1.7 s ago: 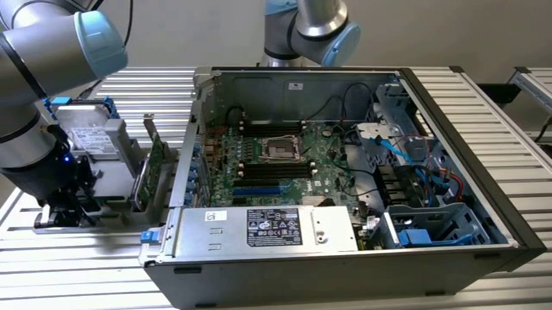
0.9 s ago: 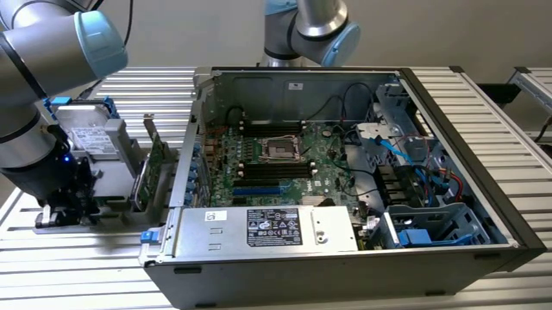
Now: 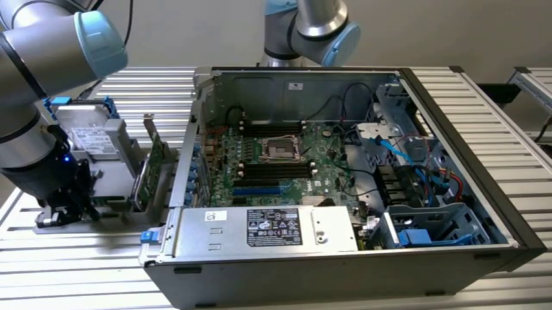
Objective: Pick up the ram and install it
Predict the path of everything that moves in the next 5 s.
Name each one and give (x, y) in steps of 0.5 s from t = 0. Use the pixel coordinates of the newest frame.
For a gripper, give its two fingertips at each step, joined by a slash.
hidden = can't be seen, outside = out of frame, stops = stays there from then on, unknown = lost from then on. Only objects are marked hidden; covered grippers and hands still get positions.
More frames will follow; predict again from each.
green RAM stick: (83, 216) (83, 216) (83, 216) (79, 213) (72, 207) (61, 196) (51, 185) (49, 178) (60, 177) (68, 167) (77, 158)
gripper: (91, 217)/(90, 219) (91, 217)/(90, 219) (90, 216)/(89, 218) (87, 213)/(87, 215) (84, 208)/(83, 210) (78, 201)/(77, 203) (73, 193)/(72, 194) (72, 184)/(71, 186) (77, 175)/(76, 177) (83, 166)/(82, 168) (91, 156)/(90, 158)

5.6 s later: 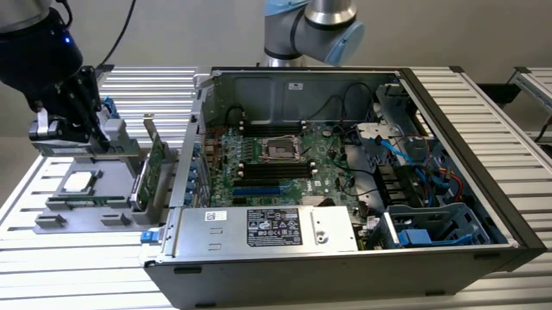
green RAM stick: (86, 147) (102, 140) (117, 135) (133, 132) (150, 128) (166, 125) (183, 122) (200, 119) (218, 117) (235, 115) (253, 114)
gripper: (103, 145)/(102, 147) (117, 139)/(117, 141) (133, 134)/(132, 136) (149, 130)/(149, 132) (166, 127)/(166, 129) (182, 123)/(182, 125) (199, 121)/(199, 122) (216, 118)/(216, 119) (233, 115)/(233, 117) (250, 113)/(250, 115) (266, 113)/(266, 115)

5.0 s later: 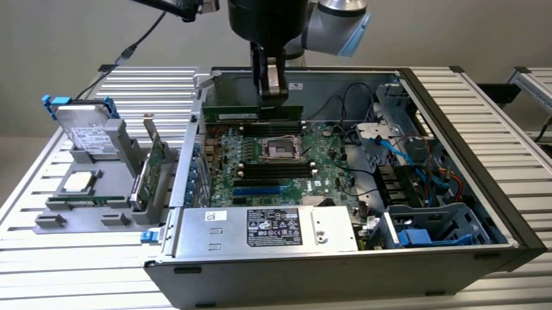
green RAM stick: (253, 114) (262, 111) (267, 108) (273, 106) (277, 104) (280, 102) (280, 102) (280, 102) (280, 105) (279, 108) (278, 112)
gripper: (266, 113)/(266, 115) (275, 110)/(275, 111) (279, 106)/(279, 108) (284, 105)/(285, 107) (289, 103)/(290, 105) (290, 102)/(291, 103) (290, 101)/(291, 103) (290, 101)/(291, 103) (290, 103)/(290, 105) (289, 108)/(290, 109) (288, 111)/(289, 112)

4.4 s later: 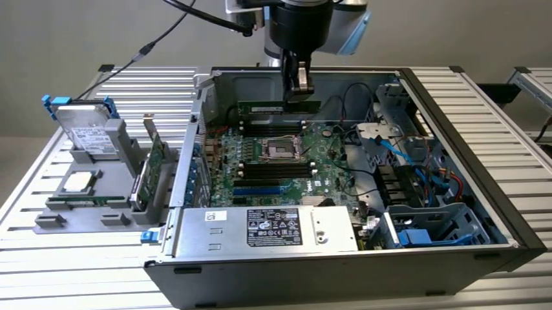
green RAM stick: (279, 108) (278, 111) (279, 115) (286, 118) (288, 119) (287, 121) (287, 123) (286, 125) (286, 128) (283, 131) (281, 135)
gripper: (289, 107)/(290, 108) (288, 110)/(289, 111) (290, 114)/(290, 115) (297, 117)/(297, 118) (298, 119)/(298, 120) (297, 120)/(297, 121) (296, 122)/(297, 123) (296, 124)/(296, 126) (295, 127)/(296, 129) (292, 131)/(293, 132) (290, 134)/(291, 135)

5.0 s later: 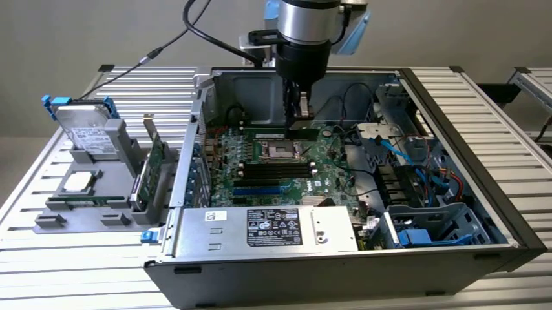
green RAM stick: (281, 135) (281, 138) (280, 141) (279, 144) (279, 147) (279, 150) (279, 153) (279, 156) (278, 158) (278, 161) (278, 163)
gripper: (290, 134)/(291, 135) (290, 138)/(290, 139) (290, 140)/(291, 141) (289, 143)/(289, 144) (288, 146)/(288, 147) (287, 149)/(288, 150) (287, 152)/(288, 154) (287, 154)/(287, 156) (287, 157)/(287, 158) stops

